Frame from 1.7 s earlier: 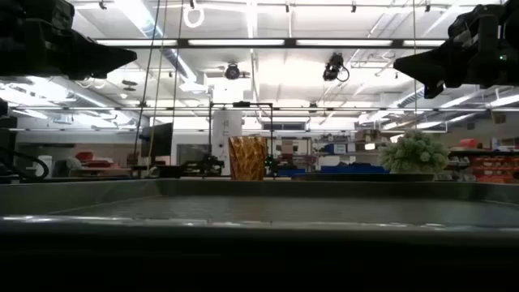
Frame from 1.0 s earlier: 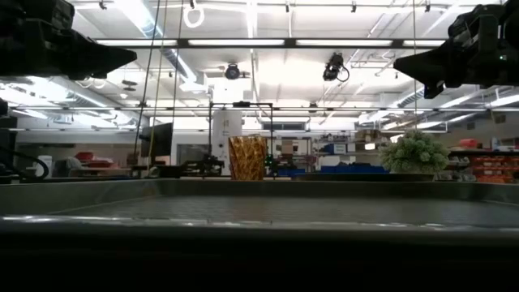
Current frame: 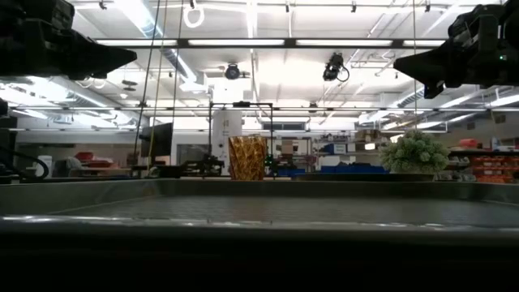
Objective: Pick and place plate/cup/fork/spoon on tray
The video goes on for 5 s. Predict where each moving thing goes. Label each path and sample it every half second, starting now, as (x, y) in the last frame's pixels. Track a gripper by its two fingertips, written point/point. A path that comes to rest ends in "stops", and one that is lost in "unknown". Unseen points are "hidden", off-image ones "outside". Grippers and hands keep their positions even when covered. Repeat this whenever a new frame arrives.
robot's left gripper: (136, 56)/(134, 55) (136, 56)/(134, 55) (136, 56)/(134, 55) (136, 56)/(134, 55) (136, 56)/(134, 55) (136, 55)/(134, 53) (131, 24)/(129, 18) (140, 42)/(139, 39) (152, 63)/(151, 57) (173, 66)/(176, 61) (201, 88)/(205, 84)
robot's right gripper: (396, 64)/(394, 66) (396, 64)/(394, 66) (396, 64)/(394, 66) (396, 64)/(394, 66) (396, 64)/(394, 66) (396, 64)/(394, 66) (397, 51)/(396, 53) (400, 46)/(398, 49) (400, 28)/(398, 31) (372, 51)/(372, 54) (372, 63)/(371, 65)

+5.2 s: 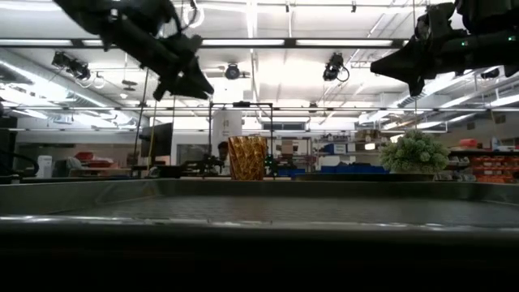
amber faceted cup: (247, 161) (247, 161) (247, 161) (247, 161) (242, 161) (244, 148) (296, 93) (400, 88) (424, 125) (430, 140) (429, 142)
robot's left gripper: (209, 98)/(215, 93) (225, 123)/(236, 117) (235, 140)/(246, 136) (232, 147)/(241, 146) (227, 149)/(230, 149) (240, 131)/(240, 131) (284, 87)/(285, 86) (373, 82)/(374, 80) (402, 114)/(403, 114) (400, 112)/(401, 112) (397, 113)/(402, 112)
robot's right gripper: (372, 66)/(372, 68) (372, 66)/(372, 68) (372, 65)/(372, 68) (372, 64)/(371, 66) (371, 63)/(371, 65) (371, 63)/(371, 65) (371, 70)/(371, 70) (368, 80)/(368, 80) stops

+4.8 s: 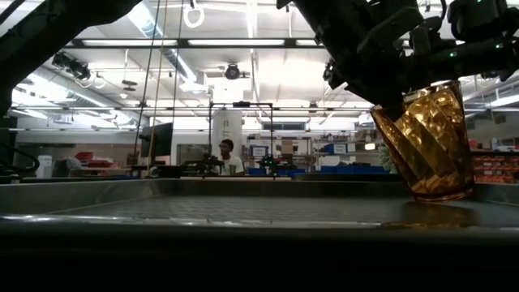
robot's left gripper: (398, 113)/(401, 112) (399, 111)/(408, 109) (390, 113)/(401, 113) (374, 80)/(379, 81) (336, 77)/(336, 79) (296, 84)/(297, 86) (298, 102)/(302, 100) (281, 129)/(288, 125) (276, 155)/(286, 149) (282, 173)/(293, 168) (288, 172)/(302, 165)
robot's right gripper: (368, 80)/(368, 80) (368, 80)/(368, 80) (368, 79)/(368, 80) (368, 77)/(368, 78) (369, 80)/(370, 80) (369, 80)/(370, 81) (369, 81)/(369, 82) (372, 79)/(372, 80) (371, 75)/(371, 76) (371, 68)/(370, 69) (368, 71)/(368, 72)

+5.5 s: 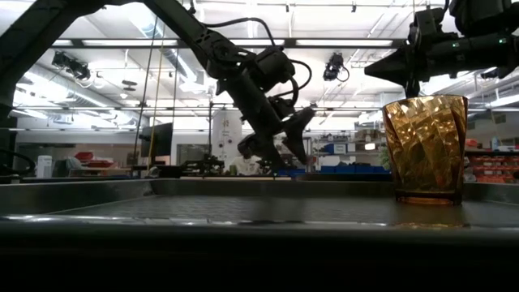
amber faceted cup: (427, 149) (427, 149) (427, 149) (428, 149) (435, 147) (441, 146) (450, 145) stops
dark round plate: (362, 179) (362, 179) (362, 179) (358, 179) (350, 178) (343, 178) (342, 178) (335, 176) (314, 170) (297, 165) (289, 156)
gray textured tray: (280, 213) (280, 213) (280, 213) (279, 215) (273, 222) (270, 227) (268, 231) stops
robot's left gripper: (288, 167)/(307, 162) (287, 180)/(306, 176) (286, 185)/(304, 182) (290, 184)/(299, 183) (289, 182)/(292, 182) (286, 181)/(287, 181) (287, 180)/(288, 180) (282, 173)/(283, 173) (265, 155)/(265, 155) (252, 155)/(253, 155) (252, 155)/(253, 155)

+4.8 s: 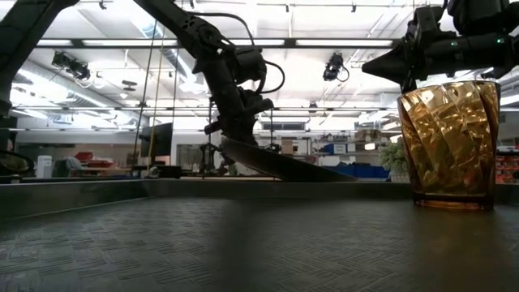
dark round plate: (293, 164) (282, 145) (272, 127) (260, 109) (234, 100) (255, 120) (286, 140) (316, 161) (331, 174) (341, 189) (371, 183)
robot's left gripper: (252, 155)/(253, 155) (251, 146)/(252, 145) (247, 115)/(247, 115) (236, 118)/(237, 117) (233, 112)/(233, 112) (249, 125)/(249, 125) (258, 155)/(258, 155) (264, 150)/(269, 149) (235, 149)/(236, 152) (203, 169)/(198, 172) (217, 172)/(214, 174)
robot's right gripper: (363, 67)/(363, 67) (363, 66)/(363, 67) (363, 66)/(363, 67) (363, 64)/(363, 65) (363, 63)/(363, 64) (363, 57)/(363, 58) (366, 47)/(366, 48) (367, 38)/(367, 40) (370, 82)/(370, 82) (406, 105)/(406, 106) (432, 108)/(432, 109)

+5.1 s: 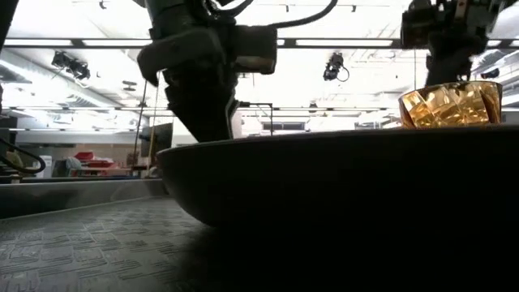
dark round plate: (379, 182) (392, 181) (450, 180) (458, 180) stops
robot's left gripper: (232, 168)/(230, 169) (209, 177)/(203, 177) (249, 165)/(244, 164) (141, 141)/(131, 142) (104, 118)/(96, 122) (130, 79)/(130, 81) (141, 82)/(143, 83) (104, 126)/(104, 126) (105, 130)/(106, 129) (98, 123)/(107, 117) (78, 137)/(90, 135)
robot's right gripper: (427, 91)/(427, 92) (431, 76)/(431, 77) (429, 74)/(429, 75) (402, 76)/(402, 77) (386, 78)/(386, 78) (378, 66)/(378, 66) (383, 78)/(383, 78) (378, 61)/(378, 62) (378, 60)/(378, 60) (379, 59)/(378, 60) (380, 55)/(380, 55)

